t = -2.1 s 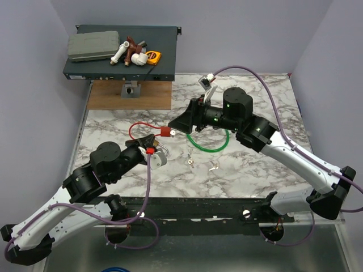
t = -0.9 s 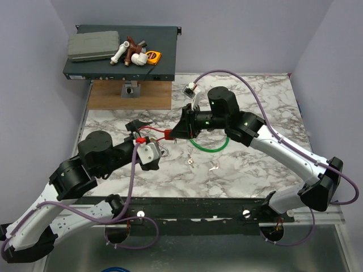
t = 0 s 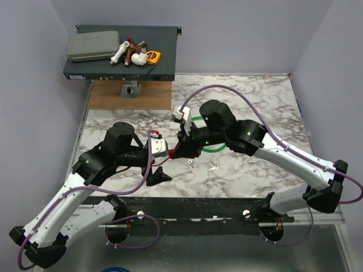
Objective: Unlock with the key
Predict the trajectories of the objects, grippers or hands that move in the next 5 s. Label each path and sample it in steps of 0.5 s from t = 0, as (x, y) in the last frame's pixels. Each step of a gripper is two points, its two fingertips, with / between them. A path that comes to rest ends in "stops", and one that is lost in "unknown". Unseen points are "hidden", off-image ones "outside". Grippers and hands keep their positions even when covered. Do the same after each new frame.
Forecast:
red cable padlock: (158, 157) (152, 166) (150, 171) (149, 173) (148, 171) hidden (123, 161) (128, 151) (139, 152) (152, 156) (159, 156)
small silver key: hidden hidden hidden (170, 169) (170, 165) hidden hidden hidden hidden (182, 154) (183, 154)
robot's left gripper: (169, 154)/(172, 178) (171, 162)/(173, 177) (169, 170)/(170, 172) (166, 172)/(166, 176) (161, 165)/(162, 168) (149, 164)/(147, 167) (126, 161)/(123, 164) (128, 152)/(125, 155) (155, 156)/(154, 160) (171, 153)/(171, 157) (176, 156)/(176, 161)
robot's right gripper: (173, 155)/(174, 152) (169, 162)/(169, 159) (167, 168)/(168, 165) (173, 162)/(174, 150) (182, 156)/(187, 145) (197, 129)/(209, 120) (206, 122)/(219, 115) (207, 122)/(220, 115) (213, 123)/(225, 115) (200, 143)/(204, 135) (193, 154)/(194, 145)

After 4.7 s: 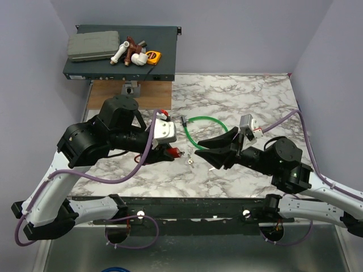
red cable padlock: (159, 155) (160, 156) (159, 156) (158, 155) (157, 154) (158, 155) (158, 156) (157, 156) (156, 156) (153, 157) (151, 156)
small silver key: (182, 154) (184, 154) (184, 154) (182, 153) (182, 151) (183, 151) (182, 152) (182, 154) (181, 153) (178, 154) (175, 151)
robot's right gripper: (195, 150)/(198, 143) (188, 155)/(189, 149) (186, 154)/(187, 151) (182, 154)/(182, 154) (176, 151)/(177, 150) (188, 145)/(189, 141) (183, 147)/(183, 147) (185, 147)/(186, 144) (180, 151)/(180, 151) (178, 152)/(178, 152) (174, 150)/(174, 150)

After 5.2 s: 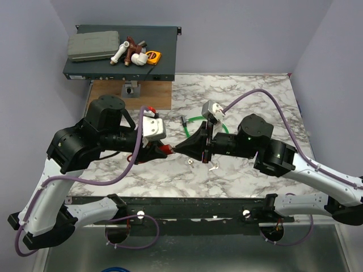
red cable padlock: (151, 154) (154, 152) (155, 152) (155, 152) (155, 153) (154, 154) (150, 154) hidden (153, 137) (155, 132) (161, 134)
small silver key: (174, 150) (178, 151) (178, 150) (178, 150) (178, 150) (177, 150) (173, 151) hidden (174, 141) (178, 140) (183, 139)
robot's left gripper: (167, 151)/(168, 155) (170, 150)/(170, 154) (169, 151)/(170, 155) (169, 151)/(170, 155) (171, 151)/(171, 155) (171, 151)/(171, 156) (165, 149)/(166, 154) (165, 142)/(166, 147) (169, 133)/(170, 137) (171, 127)/(172, 130) (176, 129)/(177, 133)
robot's right gripper: (174, 149)/(175, 148) (179, 146)/(180, 143) (176, 150)/(176, 147) (176, 154)/(177, 146) (176, 150)/(177, 147) (176, 149)/(176, 149) (170, 149)/(170, 149) (170, 145)/(170, 145) (173, 139)/(173, 139) (175, 135)/(175, 134) (186, 143)/(191, 133)

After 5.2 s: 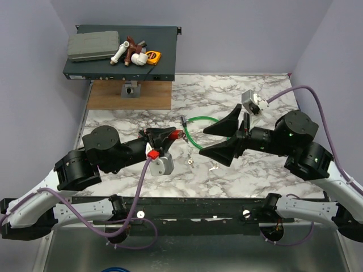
red cable padlock: (163, 135) (168, 148) (168, 151) (167, 149) (166, 148) (167, 147) (166, 147) (169, 145) (168, 153) (164, 155) (164, 154)
small silver key: (185, 138) (190, 148) (192, 151) (192, 150) (192, 150) (194, 149) (193, 149) (193, 140) (191, 151) hidden hidden
robot's left gripper: (177, 131)/(178, 136) (184, 148)/(184, 153) (184, 150)/(184, 154) (185, 150)/(185, 154) (184, 149)/(184, 154) (173, 142)/(174, 160) (172, 139)/(173, 147) (172, 143)/(172, 143) (170, 150)/(170, 151) (165, 153)/(165, 154) (165, 151)/(165, 152)
robot's right gripper: (198, 149)/(202, 130) (187, 154)/(189, 131) (187, 156)/(187, 133) (184, 151)/(184, 141) (181, 148)/(181, 143) (184, 145)/(185, 141) (183, 146)/(184, 142) (180, 149)/(182, 136) (179, 146)/(180, 131) (174, 153)/(174, 138) (174, 153)/(174, 150)

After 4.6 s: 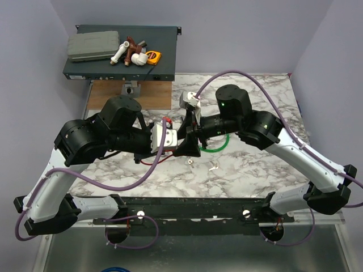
red cable padlock: (164, 155) (163, 154) (165, 153) (167, 154) (169, 152) (171, 150) (170, 139) hidden hidden hidden hidden
small silver key: hidden hidden hidden hidden hidden hidden (190, 129) (184, 150) hidden hidden hidden
robot's left gripper: (165, 153)/(165, 153) (165, 151)/(165, 152) (166, 152)/(166, 153) (169, 152)/(169, 152) (168, 148)/(168, 148) (171, 148)/(171, 149) (168, 134)/(169, 135) (162, 148)/(162, 148) (159, 150)/(159, 151) (160, 154)/(160, 154) (153, 159)/(153, 160)
robot's right gripper: (173, 154)/(173, 140) (174, 153)/(174, 150) (174, 155)/(174, 151) (177, 150)/(178, 147) (182, 146)/(182, 143) (178, 137)/(179, 134) (182, 135)/(185, 122) (166, 128)/(173, 108) (174, 150)/(178, 133) (170, 160)/(174, 144) (168, 165)/(172, 148)

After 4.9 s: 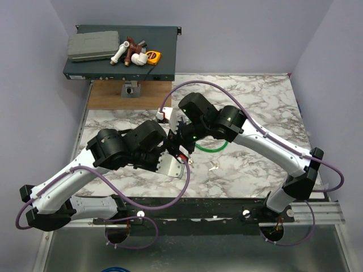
red cable padlock: hidden hidden hidden hidden hidden hidden (180, 144) (172, 149) (159, 158) (150, 165) (147, 170)
robot's left gripper: (154, 159)/(154, 160) (157, 155)/(157, 156) (161, 152)/(161, 152) (161, 152)/(161, 152) (166, 151)/(166, 152) (167, 152)/(167, 153) (159, 142)/(159, 143) (137, 118)/(151, 140) (124, 121)/(141, 138) (128, 136)/(143, 152) (128, 143)/(142, 158)
robot's right gripper: (169, 164)/(173, 148) (171, 166)/(176, 149) (165, 160)/(170, 142) (171, 160)/(172, 157) (174, 158)/(175, 154) (171, 150)/(172, 146) (183, 140)/(184, 138) (180, 142)/(182, 139) (166, 156)/(168, 154) (152, 163)/(154, 162) (156, 173)/(164, 168)

